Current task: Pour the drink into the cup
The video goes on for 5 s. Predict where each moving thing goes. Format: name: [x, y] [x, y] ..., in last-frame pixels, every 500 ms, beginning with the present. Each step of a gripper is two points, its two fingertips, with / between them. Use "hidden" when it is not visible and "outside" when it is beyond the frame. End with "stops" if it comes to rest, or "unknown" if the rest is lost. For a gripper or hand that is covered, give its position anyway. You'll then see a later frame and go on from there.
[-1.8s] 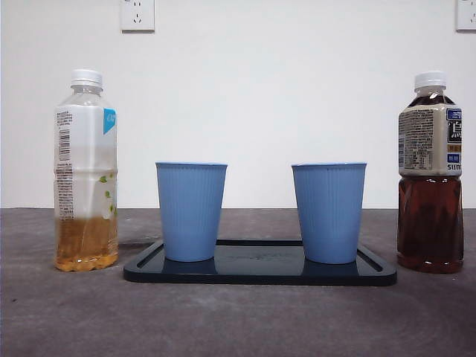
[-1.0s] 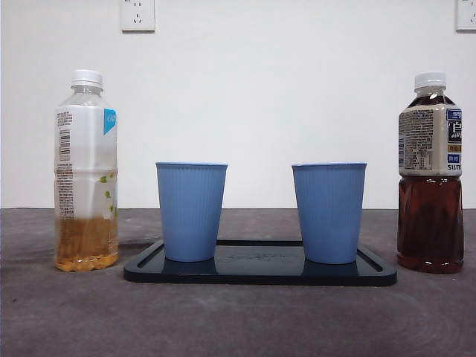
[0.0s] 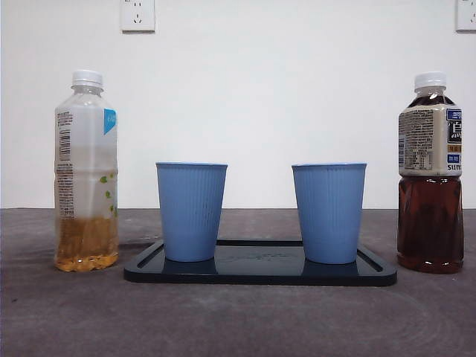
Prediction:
dark oolong tea bottle: [430, 176] [430, 176] [430, 176] [430, 176] [430, 176] [430, 176] [430, 176] [431, 177] [431, 175] [426, 152] [437, 94]
right gripper: outside outside outside outside [425, 112]/[475, 135] [415, 133]/[475, 152] [398, 167]/[466, 180] [396, 182]/[445, 190] [397, 184]/[435, 185] [409, 169]/[435, 163] [438, 123]/[451, 117]

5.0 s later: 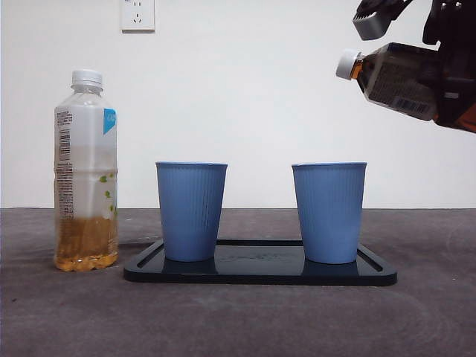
dark oolong tea bottle: [437, 93] [436, 108] [438, 107] [437, 107] [434, 128] [434, 163] [428, 177] [421, 177] stops
right gripper: [437, 123]/[451, 117] [448, 139]/[457, 129] [454, 137]/[461, 128] [445, 132]/[456, 126] [418, 144]/[445, 143] [405, 173]/[443, 175] [396, 184]/[435, 186] [386, 180]/[431, 184] [390, 146]/[453, 152] [420, 88]/[475, 103] [452, 30]/[475, 52]

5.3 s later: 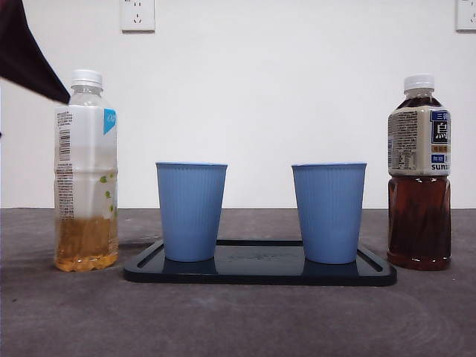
white-labelled bottle of yellow drink: [86, 176] [86, 176] [86, 176] [85, 175] [83, 174] [87, 119] [48, 86] [47, 95] [77, 115] [81, 104] [82, 114]
left gripper: [68, 100]/[1, 135] [104, 134]/[39, 160] [126, 161]/[68, 179] [131, 175]/[82, 185] [122, 181]/[85, 187] [127, 131]/[82, 139] [74, 112]/[46, 113] [56, 131]/[40, 123] [69, 150]/[65, 137] [74, 139]/[74, 127] [73, 150]/[75, 137]

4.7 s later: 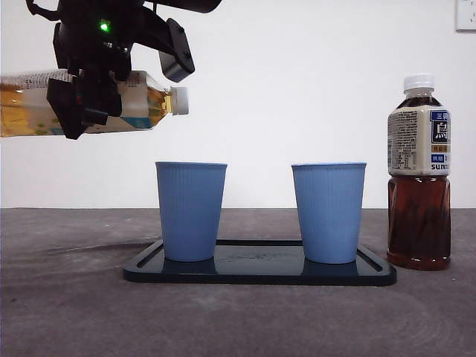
white-labelled bottle of yellow drink: [80, 103] [82, 124] [74, 126] [72, 126] [69, 126] [77, 76] [85, 57] [89, 105] [94, 154] [101, 174] [102, 175]
left gripper: [73, 138]/[73, 126] [73, 159]/[76, 147] [62, 160]/[67, 147] [59, 160]/[64, 148] [57, 161]/[62, 148] [95, 104]/[78, 100] [119, 80]/[76, 71] [124, 123]/[80, 121] [128, 167]/[85, 172] [135, 185]/[89, 187] [140, 176]/[81, 180]

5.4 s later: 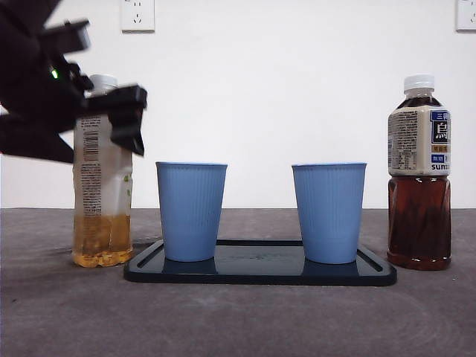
left gripper: [143, 154]/[79, 161] [125, 52]/[63, 84] outside outside outside outside outside outside outside outside outside

